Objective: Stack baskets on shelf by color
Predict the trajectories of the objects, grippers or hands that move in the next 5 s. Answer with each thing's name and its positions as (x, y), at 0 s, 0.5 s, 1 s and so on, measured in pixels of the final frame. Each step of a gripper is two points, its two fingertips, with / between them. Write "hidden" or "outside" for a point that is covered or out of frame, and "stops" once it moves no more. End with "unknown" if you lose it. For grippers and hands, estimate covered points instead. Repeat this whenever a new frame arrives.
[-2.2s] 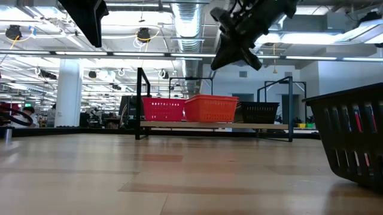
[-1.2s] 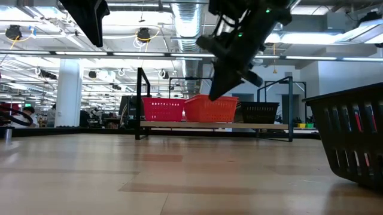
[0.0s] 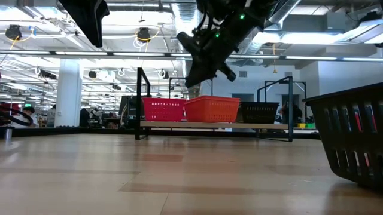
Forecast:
robot's right gripper: (185, 85)/(185, 85) (209, 93)/(209, 93) (209, 97)/(209, 97) (203, 99)/(203, 99) (190, 88)/(190, 88) (208, 96)/(208, 96) (211, 97)/(211, 97) (203, 92)/(203, 92) (217, 103)/(217, 103) (210, 102)/(210, 102) (192, 92)/(192, 92)

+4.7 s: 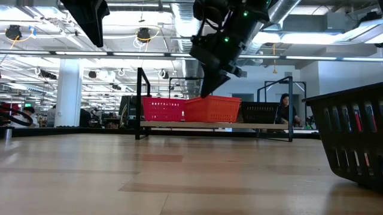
robot's right gripper: (200, 97)/(200, 97) (204, 99)/(204, 99) (203, 115)/(204, 115) (189, 107)/(189, 107) (187, 78)/(187, 78) (204, 90)/(204, 90) (203, 92)/(203, 92) (206, 102)/(206, 102) (200, 109)/(200, 109) (202, 108)/(202, 108) (206, 108)/(206, 108)

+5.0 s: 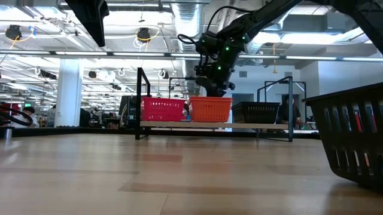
robot's right gripper: (206, 108)/(206, 108) (206, 107)/(206, 107) (218, 108)/(218, 108) (222, 105)/(222, 105) (198, 76)/(198, 76) (218, 104)/(218, 104) (218, 104)/(218, 104) (229, 90)/(229, 90) (242, 82)/(242, 82) (248, 91)/(248, 91) (255, 107)/(255, 107)

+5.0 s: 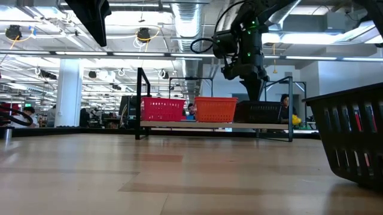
pink plastic basket: (163, 109) (163, 109) (163, 109) (163, 109) (163, 109) (163, 109) (163, 109) (163, 109) (174, 109) stops
black plastic basket: (259, 112) (259, 112) (259, 112) (259, 112) (259, 112) (259, 112) (259, 112) (259, 112) (267, 112) stops
wooden shelf with black metal frame: (215, 115) (215, 115) (215, 115) (215, 115) (215, 115) (215, 115) (215, 115) (215, 115) (224, 115) stops
robot's left gripper: (103, 47)/(101, 45) (103, 47)/(100, 45) (107, 49)/(104, 48) (96, 85)/(96, 85) (119, 89)/(119, 89) (101, 103)/(101, 103) (119, 111)/(119, 111) (130, 112)/(130, 112) (149, 105)/(149, 105) (149, 94)/(149, 94) (100, 48)/(100, 48)
robot's right gripper: (255, 107)/(255, 107) (242, 73)/(242, 73) (193, 26)/(193, 26) outside outside outside outside outside outside outside outside

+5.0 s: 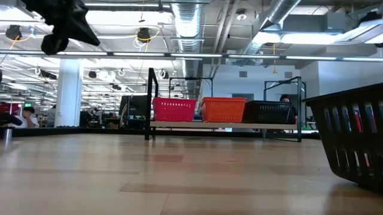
pink plastic basket: hidden hidden hidden hidden hidden (5, 99) hidden (169, 3) (185, 8) (182, 11) (187, 11)
robot's left gripper: (100, 48)/(100, 48) (11, 44)/(11, 44) outside outside outside outside outside outside (175, 12)/(175, 12) (171, 18)/(171, 18) (176, 15)/(176, 15)

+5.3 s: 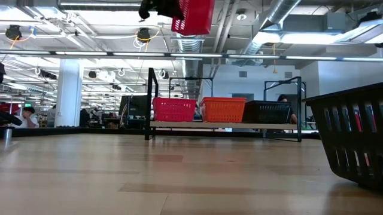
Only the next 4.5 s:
pink plastic basket: (193, 13) (190, 11) (192, 9) (191, 8) (189, 11) (195, 13) (203, 13) (196, 15) (189, 37) (182, 58)
robot's left gripper: (183, 19)/(183, 19) (180, 16)/(180, 16) (181, 15)/(181, 15) (182, 11)/(182, 11) (170, 5)/(173, 4) (171, 3)/(175, 2) outside (161, 21)/(164, 17) (124, 33)/(125, 33) (119, 25)/(119, 25)
robot's right gripper: outside outside outside outside (211, 7)/(211, 7) outside outside outside (204, 17)/(204, 17) (195, 51)/(195, 51)

